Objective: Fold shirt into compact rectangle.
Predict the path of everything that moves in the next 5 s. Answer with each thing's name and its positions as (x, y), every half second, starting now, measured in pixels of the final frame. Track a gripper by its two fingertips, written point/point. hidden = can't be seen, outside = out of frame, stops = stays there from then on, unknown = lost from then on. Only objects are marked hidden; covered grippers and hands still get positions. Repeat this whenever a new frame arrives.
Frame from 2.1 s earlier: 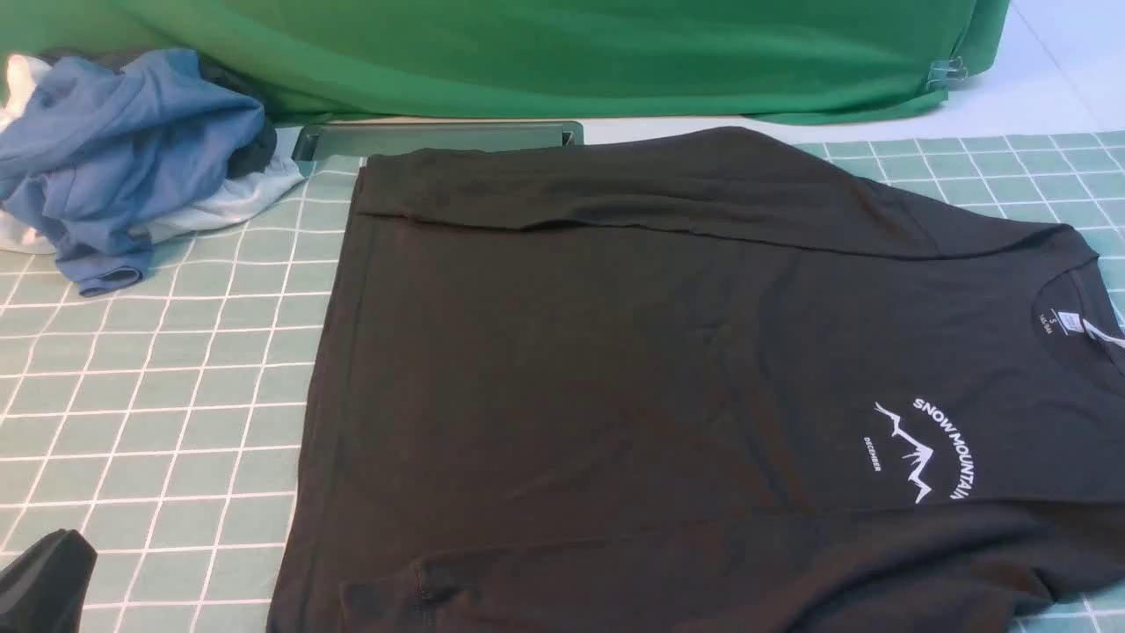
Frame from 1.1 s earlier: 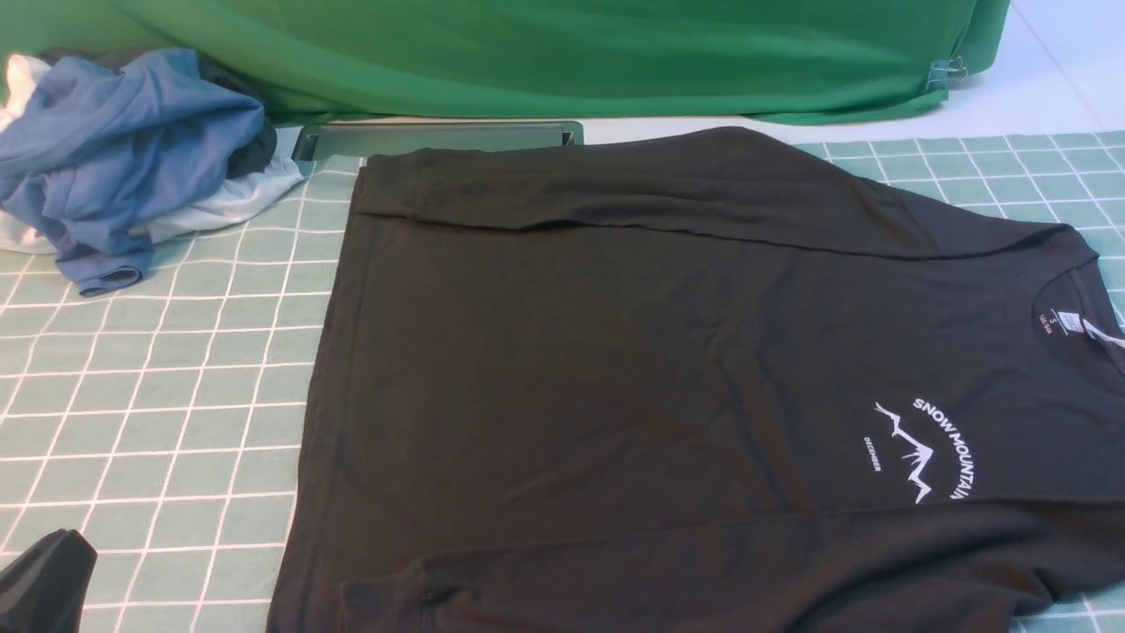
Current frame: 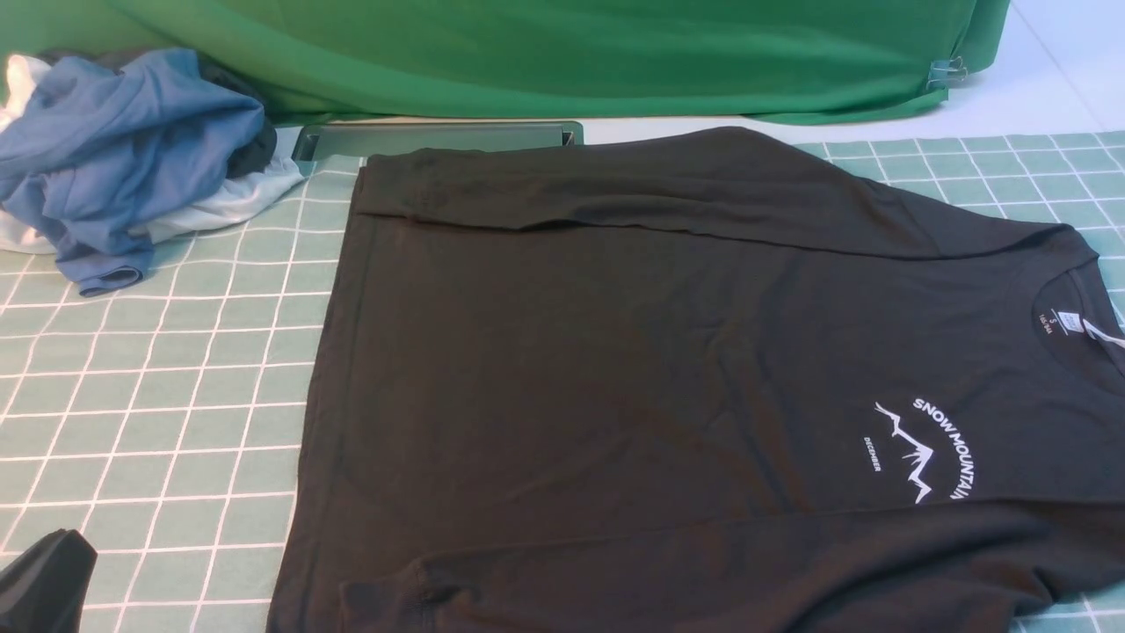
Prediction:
robot's left gripper: (60, 552)/(66, 551) (65, 539)/(70, 537) (41, 490)/(39, 486) (26, 414)/(29, 410) outside (336, 611)/(365, 602) (294, 609)/(360, 596) (339, 620)/(400, 606) (382, 575)/(387, 574) (363, 274)/(367, 272) (370, 279)/(400, 268)
robot's right gripper: outside outside outside outside outside outside outside outside outside outside (1123, 394)/outside

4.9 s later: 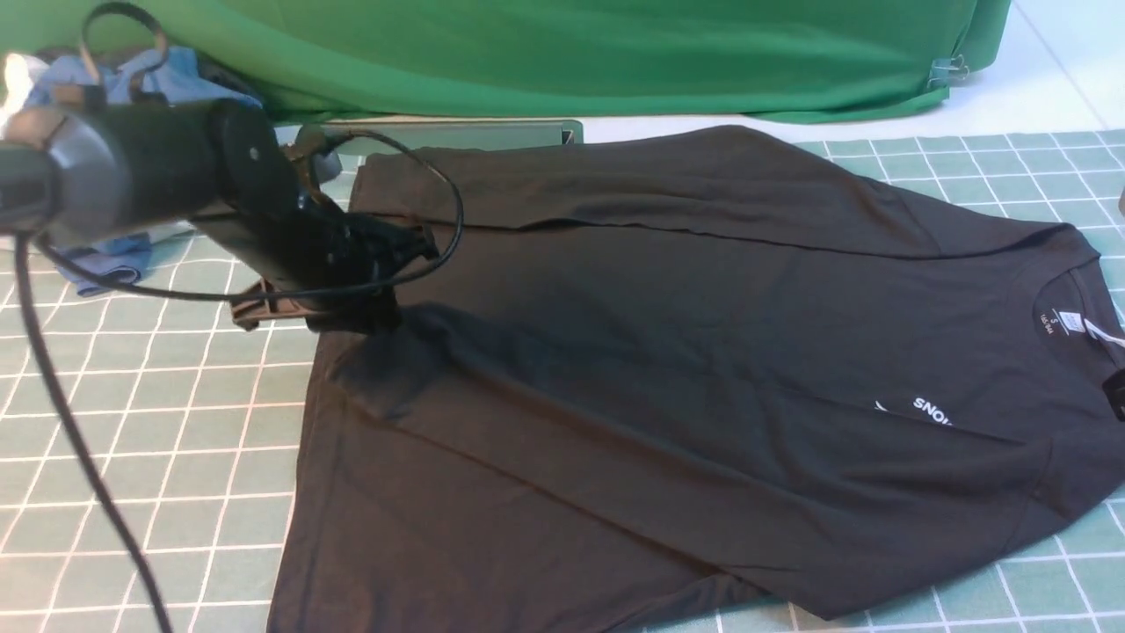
robot's left gripper: (380, 320)/(394, 315) (344, 216)/(391, 187) (371, 227)/(407, 194) (395, 211)/(423, 183) (415, 204)/(416, 203) (409, 186)/(410, 184) (422, 241)/(445, 213) (409, 213)/(435, 172) (411, 201)/(417, 191) (415, 157)/(416, 155) (382, 325)/(385, 324)
robot's right gripper: (1123, 397)/outside (1120, 388)/outside (1106, 339)/outside (1102, 330)/outside (1100, 329)/outside (1082, 393)/(1115, 388) (1074, 378)/(1108, 373) (1072, 373)/(1108, 368) (1071, 373)/(1108, 368) (1071, 362)/(1110, 357) (1077, 348)/(1117, 342)

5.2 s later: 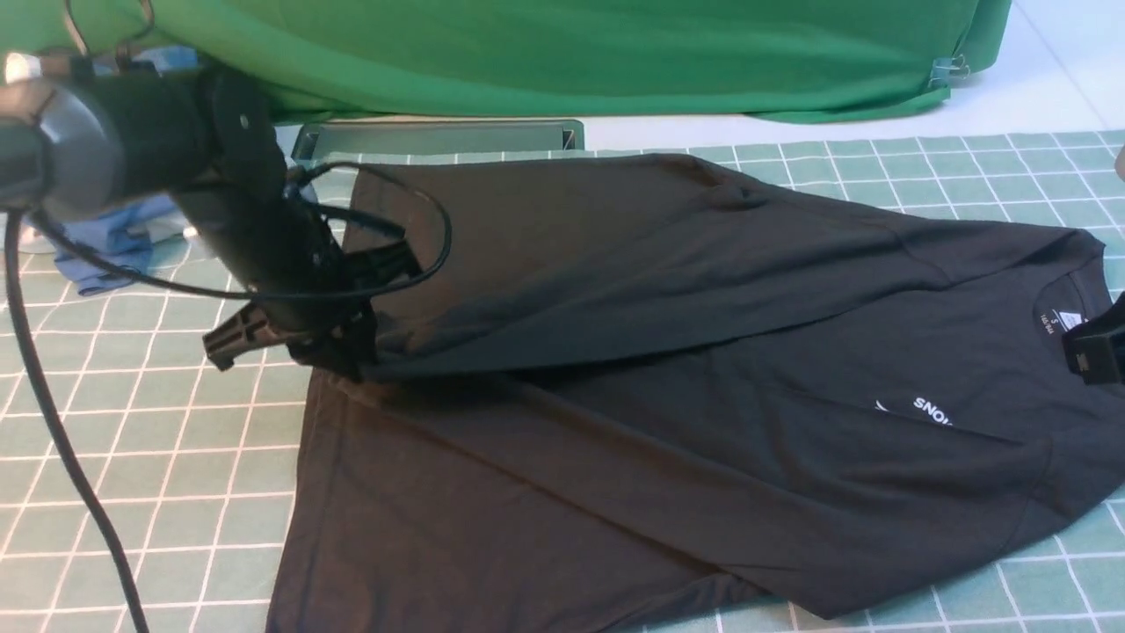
black long-sleeve shirt: (678, 392) (678, 392) (678, 392) (678, 392) (678, 394) (678, 397) (678, 397) (683, 418) (681, 417) (675, 389) (683, 347)
robot's left gripper: (363, 368)/(368, 366) (255, 368)/(328, 346) (251, 620)/(331, 597) outside/(344, 631) (294, 631)/(299, 630) (273, 600)/(278, 599) (274, 597)/(279, 596) (246, 613)/(251, 612) outside (249, 409)/(251, 408) (281, 253)/(283, 252)
robot's right gripper: (1076, 349)/(1116, 343) (1073, 349)/(1113, 344) (1072, 351)/(1112, 346) (1072, 346)/(1111, 341) (1035, 380)/(1073, 371) (829, 618)/(870, 542) outside/(843, 576) (870, 615)/(875, 603) outside (796, 384)/(804, 376) (790, 246)/(798, 241)

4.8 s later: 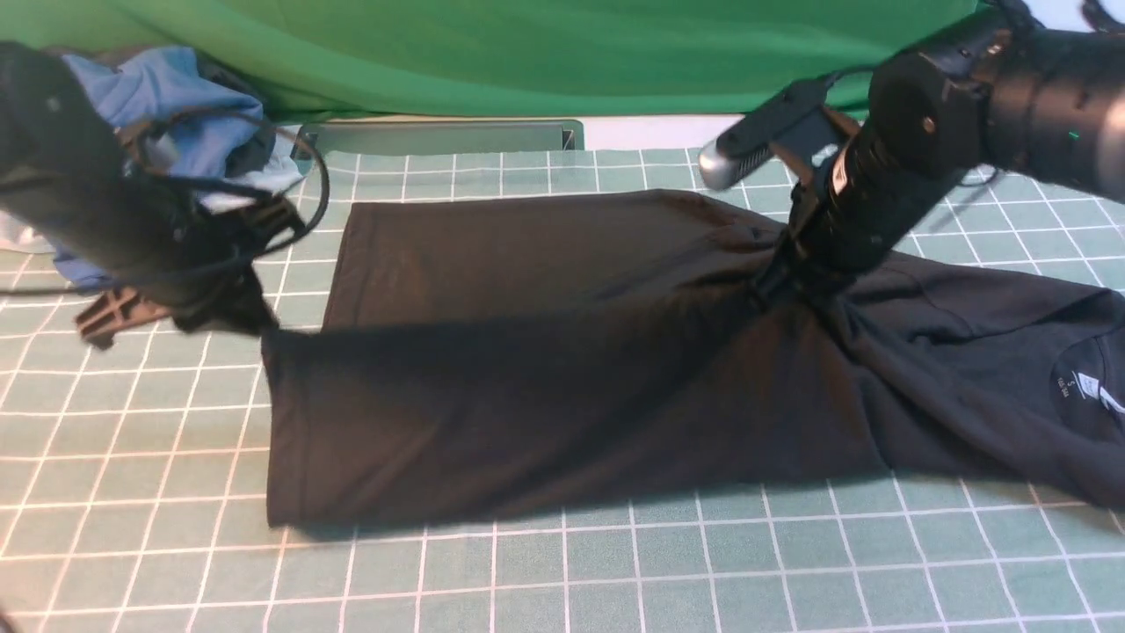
black long-sleeve shirt: (675, 362) (696, 325) (696, 325) (696, 325) (690, 328) (689, 329) (689, 329) (689, 329) (689, 326) (679, 299) (677, 296)
robot's left gripper: (261, 325)/(263, 324) (313, 204)/(314, 203) (364, 315)/(374, 310) (354, 394)/(392, 383) (360, 455)/(405, 444) (340, 315)/(382, 302) (343, 339)/(381, 331) (357, 356)/(393, 353) (362, 277)/(364, 277) (333, 164)/(335, 163) (351, 177)/(354, 176)
robot's right gripper: (797, 287)/(806, 282) (779, 237)/(787, 233) (778, 241)/(786, 237) (783, 252)/(793, 247) (782, 251)/(792, 246) (781, 248)/(792, 243) (781, 248)/(792, 243) (780, 248)/(793, 242) (780, 248)/(794, 242) (778, 205)/(785, 201) (753, 192)/(764, 187)

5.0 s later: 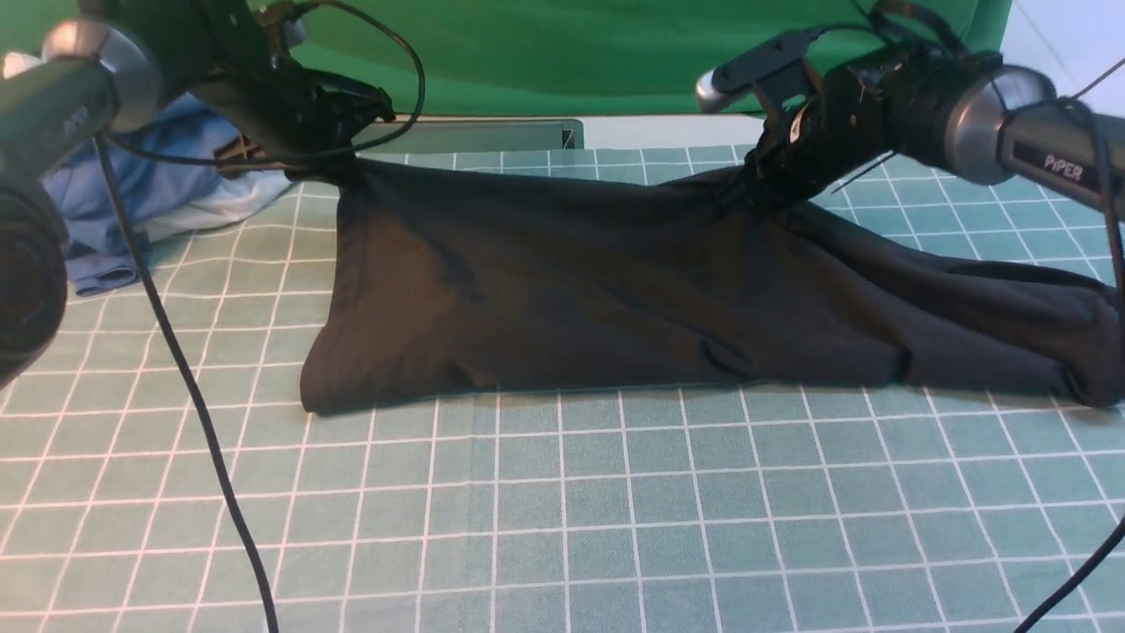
black long-sleeve shirt: (677, 295) (682, 299) (682, 299) (682, 299) (682, 299) (682, 299) (682, 299) (697, 294) (698, 295) (698, 295) (713, 294)
robot's left gripper: (351, 175)/(353, 174) (307, 200)/(363, 184) (281, 184)/(325, 175) (365, 179)/(366, 179) (369, 183)/(371, 182) (369, 185)/(371, 184) (370, 184)/(372, 183) (358, 187)/(360, 186) (350, 188)/(352, 188) (335, 190)/(337, 190) (288, 171)/(290, 170)
robot's right gripper: (755, 191)/(764, 186) (811, 147)/(847, 130) (1020, 178)/(1025, 177) (1008, 340)/(1012, 340) outside (1123, 350)/outside (1073, 343)/(1118, 351) outside (1115, 298)/outside (1089, 334)/outside outside

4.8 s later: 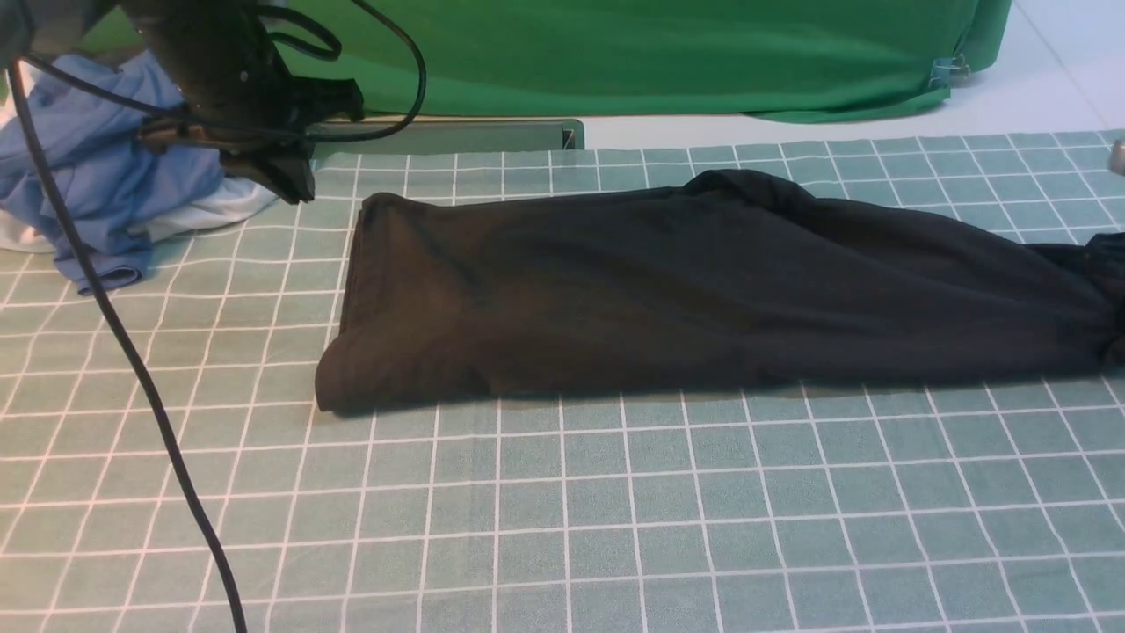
black long-sleeve shirt: (698, 295) (742, 290) (692, 290) (630, 298) (619, 302) (619, 302) (619, 304) (636, 320) (703, 375) (743, 402) (749, 403)
robot's left gripper: (304, 191)/(306, 191) (263, 93)/(266, 92) (270, 125)/(272, 124) (287, 145)/(289, 144) (298, 176)/(300, 175) (325, 404)/(371, 386) (382, 395)/(433, 370) (446, 413)/(448, 412) (463, 542)/(465, 541) (467, 517)/(483, 513) (455, 404)/(513, 391)
robot's right gripper: outside outside (758, 100)/(767, 102) (446, 212)/(470, 214) (621, 209)/(688, 215) (786, 363)/(856, 360) (773, 370)/(808, 370) (798, 377)/(811, 376) (883, 474)/(897, 471) (942, 467)/(956, 463) (937, 472)/(991, 457)

